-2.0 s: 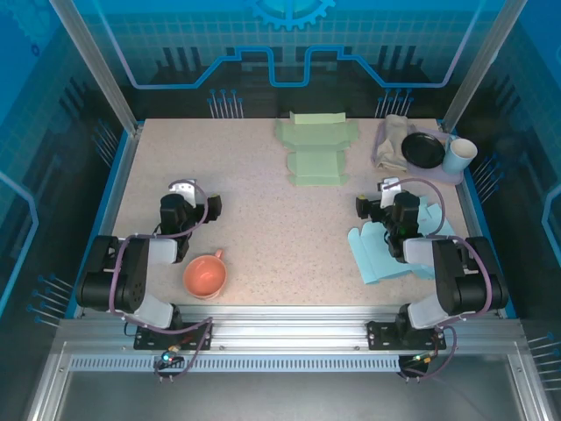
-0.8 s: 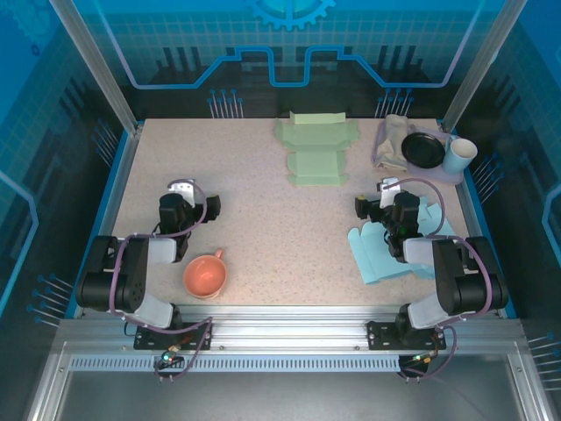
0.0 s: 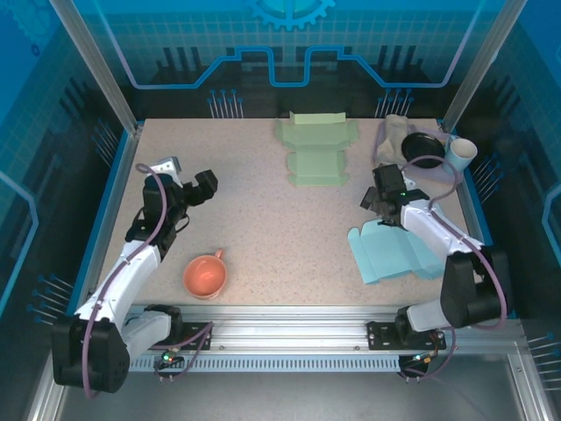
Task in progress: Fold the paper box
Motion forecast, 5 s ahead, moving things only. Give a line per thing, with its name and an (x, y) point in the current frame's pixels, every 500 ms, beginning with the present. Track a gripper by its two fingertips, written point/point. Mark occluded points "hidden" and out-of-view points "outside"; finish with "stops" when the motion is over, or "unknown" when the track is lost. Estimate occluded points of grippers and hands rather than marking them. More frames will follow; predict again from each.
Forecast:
green paper box: (317, 147) (317, 147) (316, 148) (314, 148) (313, 148) (302, 176) (297, 213) (294, 228) (294, 226) (296, 224) (293, 238)
robot's left gripper: (182, 184)/(209, 174) (209, 190)/(235, 183) (220, 193)/(246, 185) (230, 186)/(255, 179) (237, 187)/(262, 181) (234, 199)/(259, 192) (220, 217)/(246, 210) (228, 224)/(252, 217) (252, 209)/(255, 208) (261, 191)/(262, 191) (254, 207)/(255, 208)
robot's right gripper: (373, 202)/(402, 217) (345, 198)/(375, 205) (331, 174)/(350, 174) (329, 158)/(342, 159) (334, 165)/(334, 165) (328, 187)/(328, 187) (325, 229)/(327, 229) (310, 228)/(333, 222) (307, 216)/(332, 205) (291, 176)/(305, 158) (311, 194)/(315, 178)

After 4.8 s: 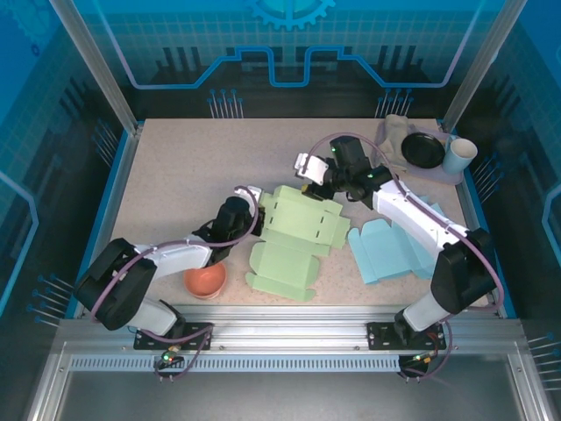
green paper box: (294, 239) (293, 237) (293, 236) (294, 237) (289, 233) (287, 229) (289, 229) (290, 228) (289, 229) (288, 228) (293, 225)
robot's left gripper: (259, 206)/(260, 207) (257, 204)/(258, 205) (258, 203)/(258, 204) (258, 204)/(258, 204) (250, 199)/(251, 199) (242, 175)/(249, 173) (264, 178)/(274, 174) (271, 180)/(281, 175) (270, 190)/(279, 183) (282, 190)/(289, 185) (253, 206)/(265, 203)
robot's right gripper: (304, 187)/(310, 171) (310, 205)/(312, 191) (312, 203)/(313, 195) (315, 205)/(316, 199) (313, 197)/(313, 197) (315, 193)/(315, 193) stops

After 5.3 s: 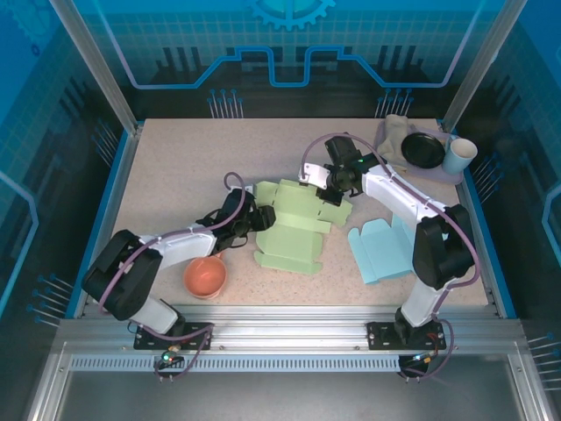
green paper box: (295, 224) (294, 224) (294, 222) (297, 223) (300, 228) (296, 231) (301, 235) (306, 240) stops
robot's left gripper: (257, 215)/(271, 213) (250, 213)/(267, 211) (267, 210)/(281, 210) (269, 213)/(283, 212) (235, 219)/(251, 219) (223, 220)/(238, 219) (230, 220)/(244, 221) (249, 222)/(259, 225) (256, 226)/(265, 228) (253, 229)/(263, 231) (247, 232)/(258, 234)

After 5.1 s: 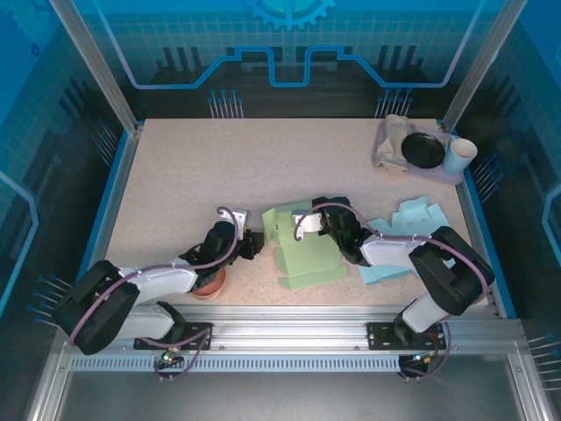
green paper box: (307, 240) (308, 241) (308, 242) (309, 243) (307, 243) (305, 242) (306, 242) (305, 241) (304, 240) (300, 238) (293, 235)
robot's left gripper: (249, 232)/(261, 234) (252, 231)/(265, 234) (256, 230)/(271, 234) (261, 229)/(274, 234) (262, 231)/(275, 235) (262, 233)/(276, 237) (267, 234)/(281, 238) (268, 233)/(283, 238) (268, 229)/(282, 232) (264, 222)/(273, 223) (259, 218)/(263, 218)

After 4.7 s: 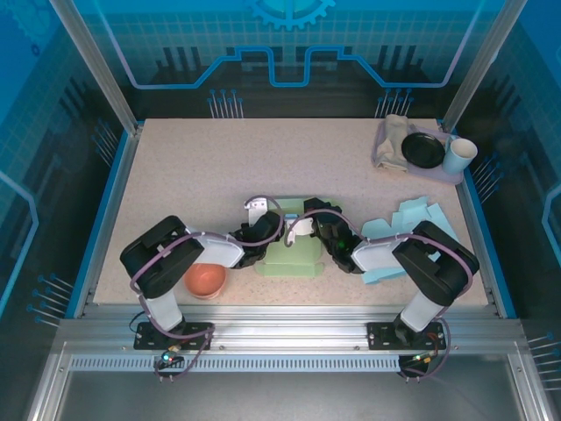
robot's right gripper: (308, 200)/(308, 200) (306, 200)/(306, 200) (308, 199)/(308, 199) (309, 201)/(309, 201) (310, 201)/(310, 201) (308, 199)/(308, 199) (308, 198)/(308, 198) (307, 198)/(307, 198) (309, 200)/(309, 200) (309, 203)/(310, 199) (321, 191)/(329, 182)

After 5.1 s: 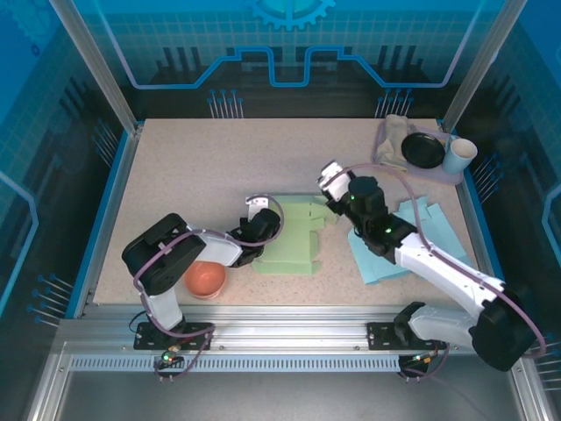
robot's right gripper: (329, 182)/(340, 173) (314, 191)/(329, 189) (298, 202)/(311, 202) (299, 207)/(310, 208) (313, 221)/(326, 221) (307, 217)/(319, 216) (296, 222)/(307, 220) (304, 216)/(317, 212) (351, 200)/(367, 193) (335, 221)/(346, 211) (324, 220)/(334, 209)

